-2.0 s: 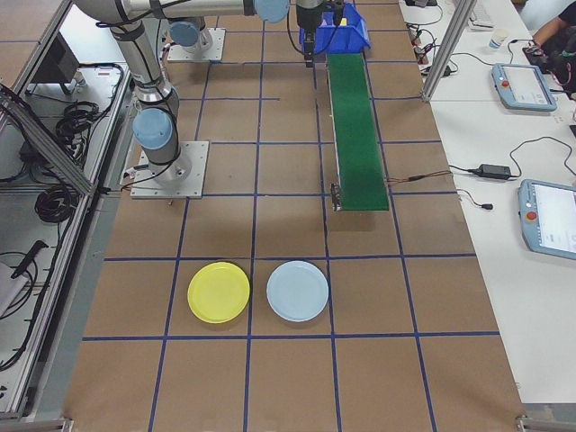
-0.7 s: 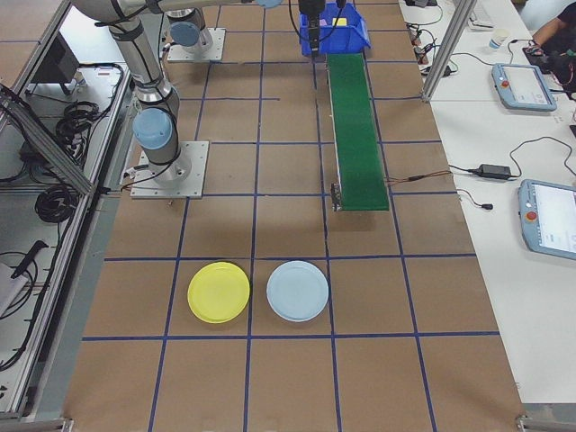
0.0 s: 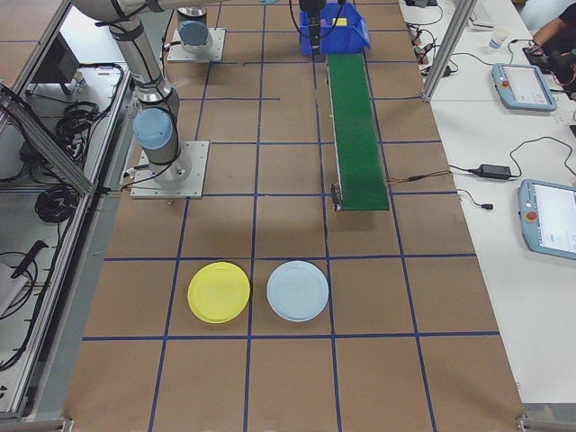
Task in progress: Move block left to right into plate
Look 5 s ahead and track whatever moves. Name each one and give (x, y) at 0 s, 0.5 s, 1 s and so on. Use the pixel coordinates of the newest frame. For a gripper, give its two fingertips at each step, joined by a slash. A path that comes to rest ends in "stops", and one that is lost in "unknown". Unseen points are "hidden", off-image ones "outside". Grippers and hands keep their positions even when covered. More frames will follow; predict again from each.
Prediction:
purple block: hidden hidden hidden hidden hidden hidden (336, 17) (341, 34) (346, 51) (348, 60) (348, 65)
left gripper: (316, 54)/(315, 48) (320, 52)/(318, 46) (324, 50)/(322, 45) (327, 49)/(325, 43) (324, 51)/(322, 45) (318, 55)/(317, 49) (311, 60)/(311, 54) (308, 61)/(308, 55) (305, 62)/(306, 56) (310, 69)/(311, 63) (319, 80)/(319, 72)
right gripper: outside outside outside outside outside outside (334, 19)/(334, 13) (339, 35)/(339, 28) (345, 51)/(345, 44) (347, 51)/(347, 45) (348, 44)/(348, 37)

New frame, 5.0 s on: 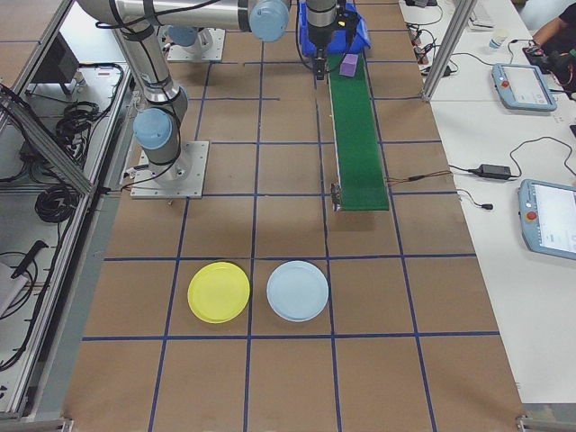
purple block: (348, 65) hidden hidden (352, 83) (352, 86) (353, 92) (354, 98) (355, 104) (356, 109) (356, 115) (357, 121)
yellow block: hidden hidden (339, 24) (339, 24) (338, 22) (337, 18) (336, 17) (337, 29) (339, 39) (342, 46) (345, 53)
left gripper: (320, 80)/(320, 73) (336, 101)/(336, 93) (351, 123)/(350, 115) (359, 147)/(358, 138) (364, 155)/(363, 147) (366, 150)/(365, 144) (367, 144)/(366, 139) (361, 136)/(360, 132) (355, 131)/(354, 126) (351, 132)/(350, 127) (346, 133)/(345, 128)
right gripper: (348, 43)/(348, 37) (342, 29)/(342, 23) (338, 20)/(338, 14) (341, 24)/(341, 17) (341, 23)/(341, 17) (338, 20)/(338, 13) (337, 20)/(337, 14) (338, 32)/(338, 25) (340, 41)/(340, 34) (343, 42)/(342, 34) (346, 43)/(345, 35)

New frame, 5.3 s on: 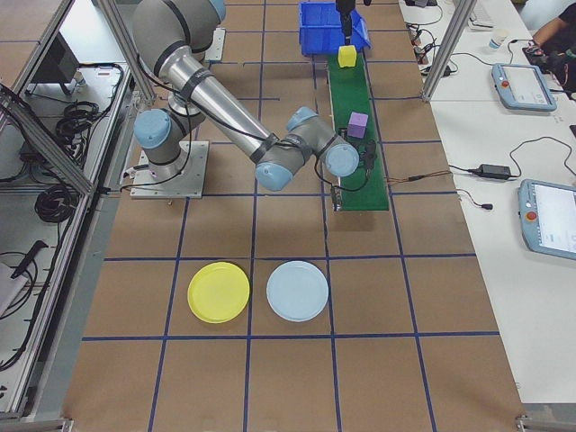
purple block: (357, 125) (358, 131) (359, 137) (359, 142) (358, 145) (356, 142) (352, 147) (344, 173) (335, 199) (314, 254) (314, 273)
yellow block: (347, 57) (348, 62) (348, 66) (349, 71) (350, 75) (351, 79) (351, 84) (352, 90) (353, 96) (354, 102) (354, 108)
left gripper: (343, 133)/(342, 129) (343, 135)/(342, 130) (350, 142)/(349, 134) (357, 150)/(357, 138) (362, 154)/(361, 140) (359, 152)/(359, 138) (355, 157)/(355, 142) (348, 184)/(348, 168) (341, 210)/(340, 193) (320, 269)/(319, 250) (314, 287)/(313, 267)
right gripper: (347, 43)/(347, 36) (332, 11)/(331, 4) outside outside outside outside outside outside outside outside outside

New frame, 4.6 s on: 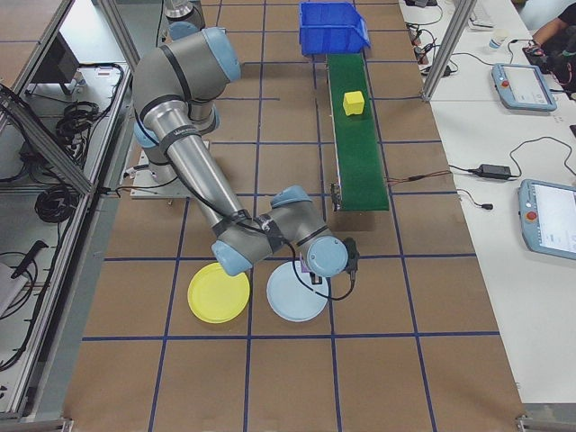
purple block: (311, 265) (315, 274) (319, 284) (314, 288) (308, 290) stops
yellow block: (354, 103) (354, 109) (355, 115) (356, 121) (357, 128) (357, 135) (358, 143) (359, 149) (360, 155) (345, 178) (330, 202)
left gripper: (316, 281)/(315, 261) (313, 288)/(312, 269) (310, 295)/(309, 277) (325, 273)/(323, 256) (345, 238)/(341, 223) (358, 202)/(351, 186) (370, 166)/(361, 150) (368, 163)/(360, 145) (366, 165)/(360, 150) (351, 189)/(347, 173) (334, 213)/(333, 197)

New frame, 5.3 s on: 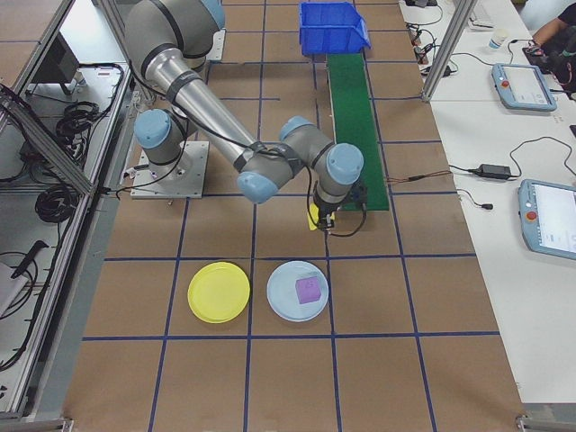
yellow block: (320, 217) (262, 258) (220, 287) stops
left gripper: (324, 228)/(324, 212) (265, 272)/(265, 254) (224, 302)/(224, 283) (230, 299)/(229, 281) (237, 295)/(235, 278) (271, 245)/(268, 232) (297, 196)/(293, 186) (296, 152)/(293, 143) (294, 111)/(293, 103) (291, 77)/(289, 70) (290, 52)/(289, 46)

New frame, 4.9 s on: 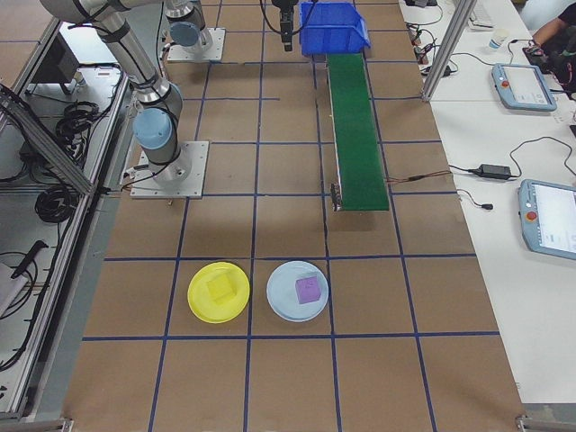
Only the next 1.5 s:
left gripper: (288, 51)/(287, 45) (298, 55)/(297, 49) (307, 59)/(307, 53) (313, 61)/(313, 55)

